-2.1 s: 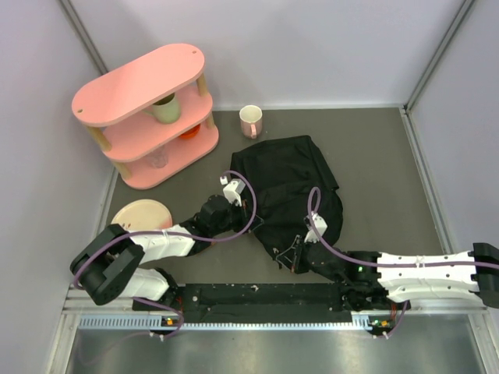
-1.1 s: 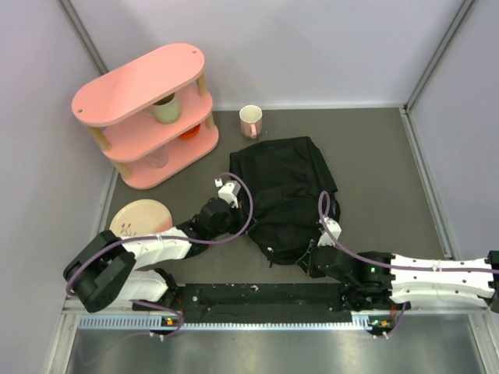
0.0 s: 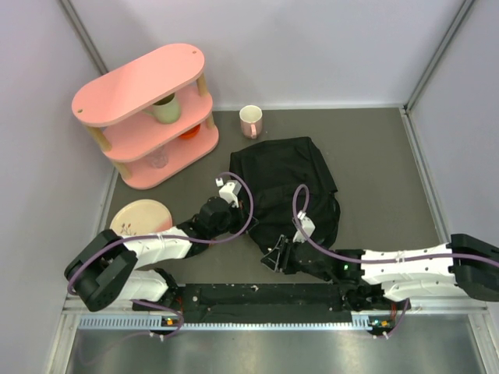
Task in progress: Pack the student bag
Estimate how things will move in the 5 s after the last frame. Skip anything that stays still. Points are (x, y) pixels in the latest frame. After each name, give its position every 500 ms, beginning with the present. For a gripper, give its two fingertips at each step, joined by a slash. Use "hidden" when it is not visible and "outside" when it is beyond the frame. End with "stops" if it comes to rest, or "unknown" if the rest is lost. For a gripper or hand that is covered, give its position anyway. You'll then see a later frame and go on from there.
robot's left gripper: (256, 221)/(256, 221) (256, 221)/(256, 221) (256, 221)/(256, 221) (252, 220)/(257, 221) (247, 232)/(265, 231) (269, 243)/(269, 243) (246, 233)/(246, 233) stops
robot's right gripper: (262, 259)/(269, 259) (266, 257)/(266, 257) (286, 256)/(286, 256) (296, 258)/(296, 258) (295, 258)/(295, 258) (295, 258)/(295, 258) (298, 260)/(298, 260) (279, 256)/(291, 255) (264, 252)/(271, 253) (259, 251)/(265, 252) (255, 252)/(263, 252)

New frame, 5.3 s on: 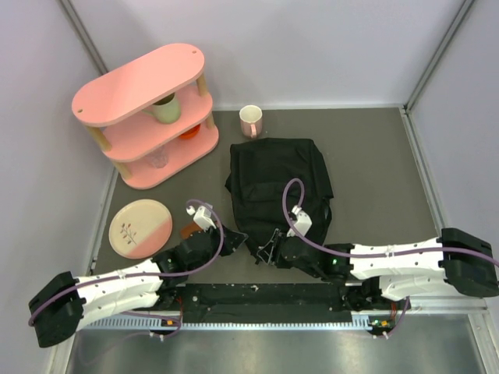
robot's right gripper: (260, 252)/(268, 253) (260, 251)/(264, 252) (258, 250)/(263, 251) (262, 251)/(262, 251) (267, 252)/(267, 252) (272, 261)/(272, 261) (265, 264)/(275, 261) (259, 255)/(267, 255) (262, 253)/(262, 253) (266, 247)/(266, 247) (269, 249)/(269, 249)

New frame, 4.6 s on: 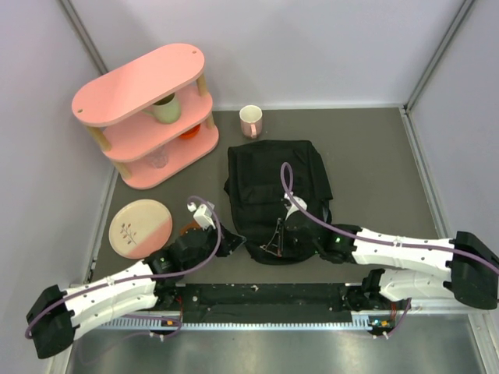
robot's left gripper: (243, 237)/(243, 237) (243, 237)/(243, 237) (243, 238)/(243, 238) (242, 239)/(242, 239) (242, 240)/(242, 240) (238, 249)/(249, 249) (247, 253)/(251, 252) (246, 252)/(256, 250) (245, 252)/(250, 251) (251, 244)/(251, 244) (245, 241)/(245, 241)
robot's right gripper: (269, 247)/(269, 247) (268, 248)/(268, 248) (259, 249)/(262, 249) (258, 254)/(261, 254) (255, 253)/(261, 253) (257, 250)/(262, 251) (264, 248)/(271, 250) (261, 244)/(270, 246) (264, 243)/(264, 243) (272, 235)/(272, 235) (283, 235)/(283, 235)

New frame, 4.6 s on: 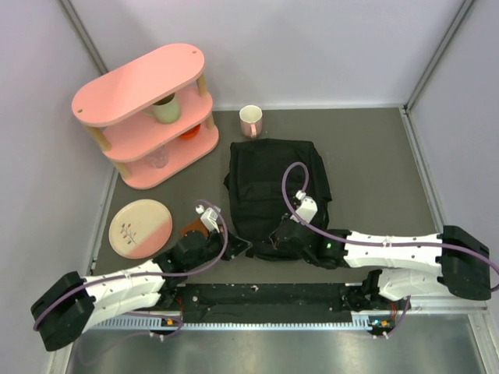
robot's left gripper: (250, 243)/(250, 243) (243, 240)/(243, 240) (239, 240)/(239, 240) (219, 236)/(239, 235) (260, 236)/(278, 257) (281, 241)/(294, 261) (288, 253)/(288, 253) (269, 257)/(269, 257) stops
robot's right gripper: (273, 235)/(273, 235) (285, 235)/(285, 235) (298, 235)/(298, 235) (306, 235)/(306, 235) (306, 232)/(306, 232) (304, 232)/(304, 232) (312, 232)/(312, 232) (320, 229)/(320, 229) (296, 227)/(311, 231) (277, 233)/(290, 235) (278, 239)/(282, 239)

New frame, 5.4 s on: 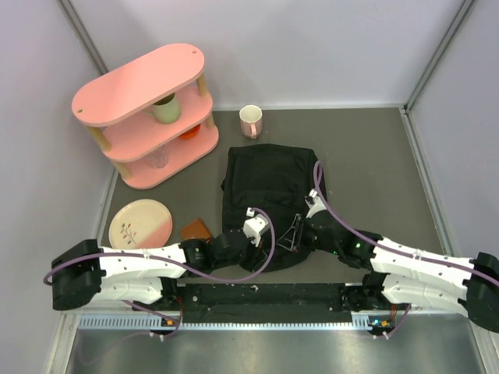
robot's left gripper: (266, 255)/(266, 255) (265, 255)/(265, 255) (262, 254)/(262, 254) (254, 255)/(254, 255) (252, 256)/(252, 256) (246, 258)/(252, 263) (262, 231)/(281, 249) (284, 250)/(295, 260) (290, 254)/(292, 256) stops
robot's right gripper: (279, 242)/(282, 242) (286, 240)/(286, 240) (306, 237)/(306, 237) (318, 236)/(318, 236) (325, 224)/(325, 224) (326, 209)/(326, 209) (319, 216)/(331, 225) (318, 234)/(329, 244) (316, 241)/(317, 242) (315, 240)/(315, 240) (319, 223)/(319, 223)

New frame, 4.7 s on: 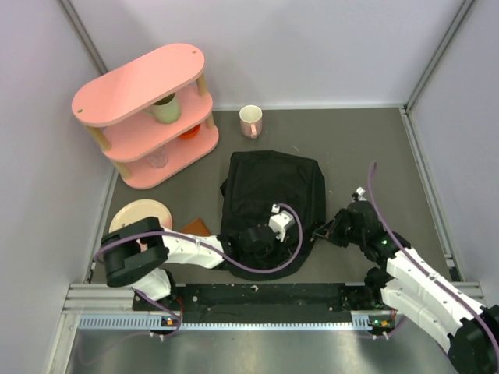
robot's left gripper: (289, 255)/(291, 256) (285, 260)/(287, 261) (284, 260)/(286, 261) (285, 259)/(286, 261) (285, 259)/(286, 260) (285, 259)/(286, 260) (285, 257)/(287, 259) (288, 258)/(290, 259) (292, 257)/(294, 258) (297, 255)/(299, 257) (293, 262)/(306, 280)
robot's right gripper: (317, 232)/(317, 232) (315, 217)/(315, 217) (308, 223)/(315, 226) (310, 238)/(315, 241) (308, 240)/(312, 242) (308, 243)/(309, 243) (313, 235)/(313, 235) (318, 229)/(318, 229) (324, 223)/(324, 223) (330, 219)/(330, 219) (334, 197)/(351, 209)

